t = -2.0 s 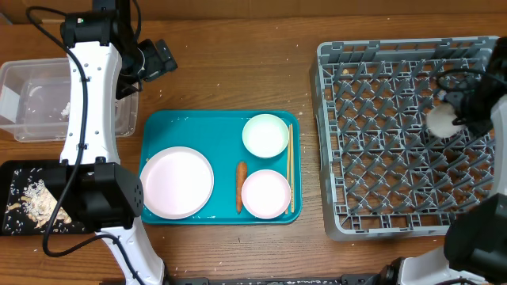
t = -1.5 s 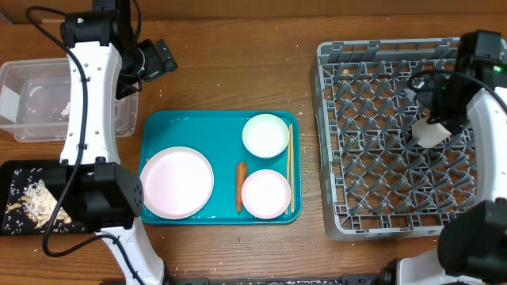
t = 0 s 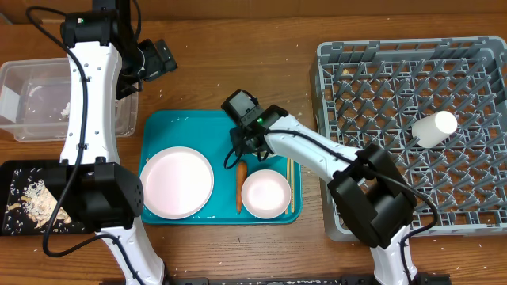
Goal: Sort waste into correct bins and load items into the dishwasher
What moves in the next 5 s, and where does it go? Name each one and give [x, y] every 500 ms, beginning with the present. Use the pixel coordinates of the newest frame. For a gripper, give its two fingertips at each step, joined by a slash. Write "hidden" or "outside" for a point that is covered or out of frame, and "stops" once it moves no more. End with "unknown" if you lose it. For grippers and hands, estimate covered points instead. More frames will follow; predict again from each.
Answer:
white bowl: [265, 135] [271, 122] [276, 108] [346, 71] [365, 74] [367, 80] [369, 74] [373, 67] [373, 69] [387, 74] [394, 86]
robot's right gripper: [239, 145]/[258, 140] [244, 139]/[244, 139] [258, 105]/[258, 105] [343, 57]/[344, 57] [364, 69]/[364, 69] [366, 74]/[366, 74] [375, 62]/[375, 63] [374, 58]/[374, 58] [376, 60]/[376, 62] [395, 70]/[395, 72] [428, 64]/[438, 83]

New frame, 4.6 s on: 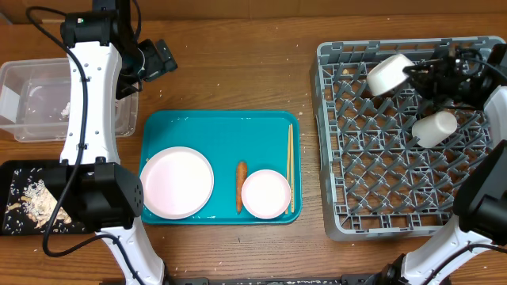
white bowl: [390, 74] [395, 89] hidden [395, 89] stops
pink bowl: [265, 194] [265, 194] [265, 194] [265, 194] [265, 194] [265, 194] [272, 181] [295, 137] [360, 114] [362, 119] [362, 123]
robot's right gripper: [397, 74]/[398, 77] [438, 57]/[450, 76] [313, 100]/[351, 103] [244, 169]/[269, 168] [240, 186]/[259, 185] [243, 185]/[259, 184] [248, 182]/[248, 182] [264, 138]/[264, 138] [368, 98]/[368, 98] [346, 119]/[346, 119] [362, 120]/[363, 120]

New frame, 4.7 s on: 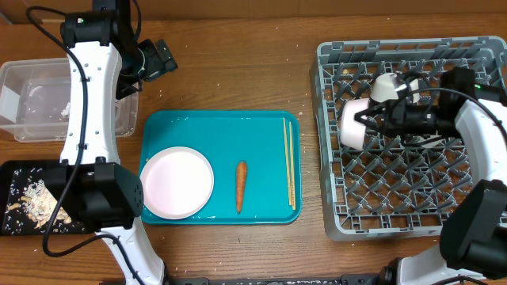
pink bowl: [355, 123] [367, 123] [381, 144] [382, 153] stops
wooden chopstick: [288, 162] [288, 162] [288, 162] [288, 162] [288, 162] [288, 162] [288, 162] [286, 162] [283, 166] [305, 143] [333, 113]
robot's right gripper: [354, 119]/[354, 119] [365, 123]/[366, 126] [411, 135]/[420, 144] [380, 131]/[414, 148] [282, 126]/[311, 125] [273, 147]/[296, 146] [265, 153]/[286, 151] [266, 154]/[286, 151] [278, 155]/[279, 155] [309, 114]/[309, 114] [337, 92]/[337, 92]

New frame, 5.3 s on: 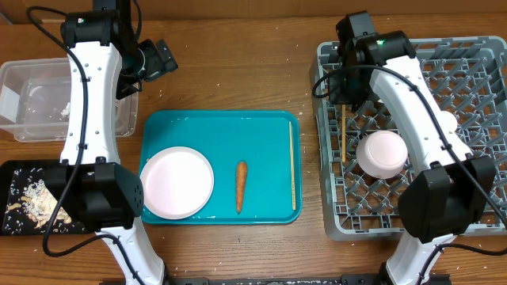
wooden chopstick: [344, 115] [342, 121] [341, 127] [340, 131] stops
wooden chopstick: [292, 165] [292, 165] [292, 165] [291, 166] [287, 167] [287, 162] [316, 120] [351, 107] [342, 122] [339, 127] [339, 127]
robot's right gripper: [341, 101]/[342, 101] [320, 103]/[359, 105] [266, 113]/[301, 111] [264, 150]/[290, 148] [267, 153]/[292, 151] [283, 160]/[284, 160] [327, 97]/[327, 97] [343, 99]/[352, 99] [330, 105]/[352, 107] [255, 122]/[291, 120] [259, 126]/[299, 124]

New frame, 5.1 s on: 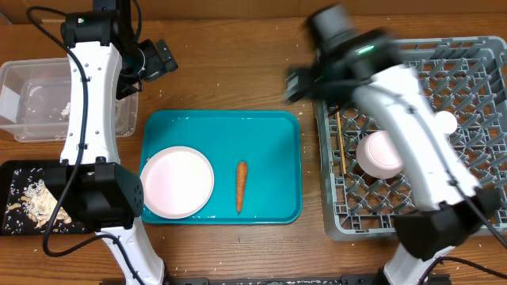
orange carrot: [241, 186] [241, 186] [241, 186] [241, 186] [241, 186] [241, 186] [241, 186] [241, 186] [241, 186] [238, 177] [212, 153]
robot's left gripper: [136, 90]/[172, 69] [136, 90]/[172, 69] [166, 99]/[199, 77] [216, 145]/[256, 144] [202, 156]/[243, 156] [214, 165]/[251, 165] [227, 178]/[263, 179] [223, 182]/[257, 181] [227, 184]/[253, 185] [238, 187]/[242, 187] [215, 148]/[219, 148]
robot's right gripper: [296, 94]/[338, 99] [427, 65]/[467, 91] [441, 66]/[478, 96] stops

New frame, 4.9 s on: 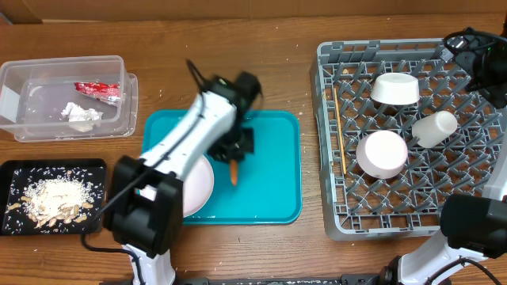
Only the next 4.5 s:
orange carrot: [234, 158] [125, 134] [61, 157] [67, 173] [77, 176] [77, 176] [77, 176] [77, 176] [77, 176] hidden
robot's left gripper: [230, 161]/[234, 160] [128, 136]/[130, 133] [58, 159]/[60, 154] [64, 180]/[68, 170] [66, 187]/[74, 170] [103, 132]/[120, 113] [203, 155]/[226, 151] [190, 148]/[210, 143] [93, 114]/[128, 89] [75, 123]/[105, 93]
robot's right gripper: [441, 66]/[478, 96] [441, 66]/[478, 96] [441, 66]/[478, 96] [441, 66]/[478, 96] [441, 66]/[478, 96] [441, 66]/[478, 96] [441, 66]/[478, 96] [441, 66]/[478, 96] [441, 66]/[478, 96] [426, 55]/[457, 86]

